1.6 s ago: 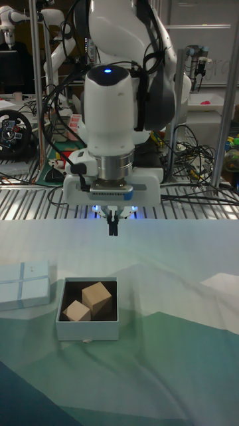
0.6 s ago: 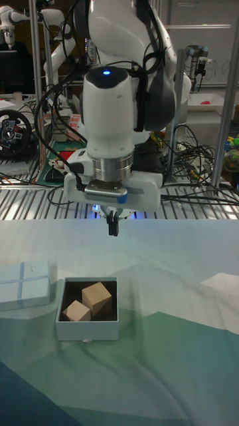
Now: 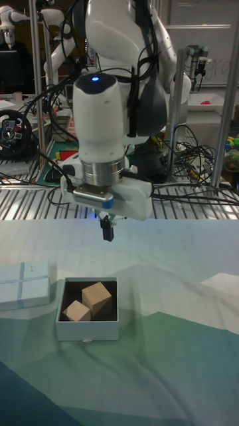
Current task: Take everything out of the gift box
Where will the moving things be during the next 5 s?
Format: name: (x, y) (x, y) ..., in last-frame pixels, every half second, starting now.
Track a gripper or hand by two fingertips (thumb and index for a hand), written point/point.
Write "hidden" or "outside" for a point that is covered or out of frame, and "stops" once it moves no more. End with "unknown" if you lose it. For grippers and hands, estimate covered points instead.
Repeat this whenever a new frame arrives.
robot gripper: (106, 240)/(110, 241) (105, 247)/(109, 248) (104, 251)/(107, 252) (104, 251)/(107, 253) (104, 251)/(107, 253) (105, 251)/(108, 253) (103, 250)/(110, 254) (98, 248)/(116, 256) (94, 245)/(121, 259) (93, 246)/(120, 260) (93, 250)/(120, 265)

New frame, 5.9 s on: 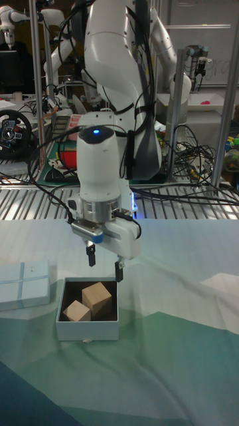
robot gripper: (92, 266)/(119, 281) (90, 273)/(116, 289) (87, 279)/(112, 295) (85, 283)/(108, 300) (87, 287)/(108, 304) (86, 289)/(107, 306) (86, 290)/(107, 308) (85, 291)/(106, 309) (86, 292)/(105, 310) (86, 293)/(104, 309) (87, 294)/(103, 308)

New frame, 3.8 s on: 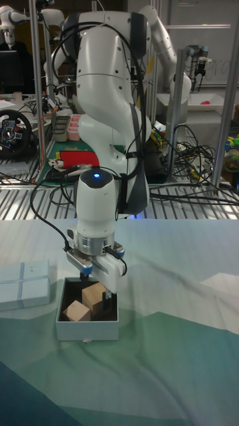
large wooden cube: (97, 300) (97, 300) (96, 300) (96, 300) (97, 294) (99, 286) (103, 280) (113, 270) (124, 261) (129, 262) (134, 262)
robot gripper: (85, 292)/(106, 310) (86, 293)/(105, 309) (87, 294)/(104, 308) (88, 294)/(103, 307) (88, 286)/(103, 300) (89, 278)/(105, 292) (92, 271)/(110, 284) (102, 262)/(121, 275) (112, 253)/(132, 265) (118, 253)/(137, 266) (123, 254)/(143, 266)
human hand: outside outside outside outside outside outside outside outside (131, 247)/(129, 258) (133, 247)/(132, 260) (135, 248)/(135, 261)

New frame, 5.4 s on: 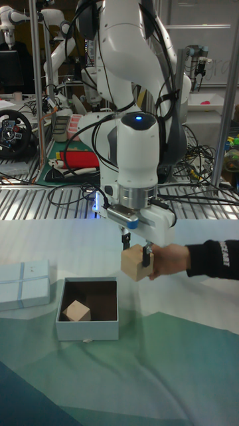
large wooden cube: (137, 263) (153, 262) (169, 261) (174, 261) (172, 262) stops
robot gripper: (126, 254)/(146, 266) (124, 253)/(147, 267) (122, 252)/(148, 268) (119, 253)/(146, 270) (113, 256)/(141, 273) (106, 260)/(134, 278) (99, 265)/(127, 282) (90, 271)/(119, 287) (85, 274)/(114, 290) (82, 277)/(111, 293) (78, 282)/(107, 299)
human hand: (136, 248)/(137, 262) (154, 250)/(155, 262) (171, 253)/(173, 261) (177, 254)/(179, 256) (179, 259)/(181, 255) (192, 281)/(194, 282) (200, 294)/(202, 299) (197, 295)/(200, 300) stops

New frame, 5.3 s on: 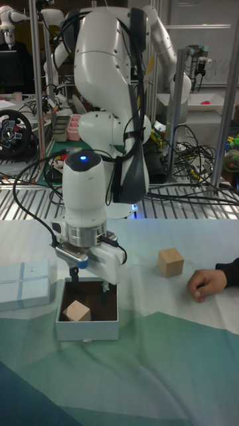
robot gripper: (75, 286)/(104, 303) (74, 289)/(102, 306) (72, 293)/(100, 310) (71, 296)/(99, 313) (70, 298)/(98, 315) (70, 299)/(97, 317) (70, 301)/(96, 318) (69, 303)/(96, 320) (69, 304)/(95, 321) (70, 305)/(94, 320) (71, 306)/(92, 319)

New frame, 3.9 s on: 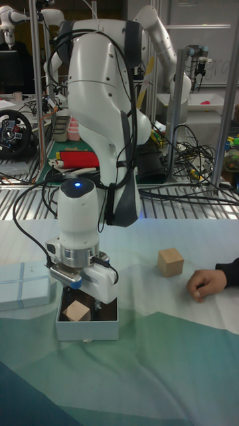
small wooden cube: (77, 316) (77, 316) (77, 316) (78, 316) (78, 317) (79, 311) (80, 301) (87, 291) (98, 279) (110, 267) (122, 255)
light blue gift box: (88, 309) (88, 309) (88, 309) (88, 309) (88, 309) (88, 309) (88, 309) (100, 301) (110, 290) (121, 278) (131, 267)
robot gripper: (69, 304)/(96, 322) (70, 305)/(94, 321) (71, 305)/(93, 320) (72, 306)/(91, 319) (73, 307)/(89, 318) (74, 301)/(90, 312) (75, 291)/(91, 302) (82, 282)/(98, 292) (93, 270)/(109, 280) (105, 257)/(121, 268) (117, 245)/(132, 255)
human hand: (196, 296)/(199, 301) (196, 296)/(199, 301) (196, 296)/(199, 301) (196, 296)/(199, 301) (196, 296)/(199, 301) (172, 295)/(169, 293) (133, 293)/(118, 280) (132, 283)/(126, 279) (141, 273)/(136, 270) (151, 263)/(147, 260) (161, 252)/(157, 249)

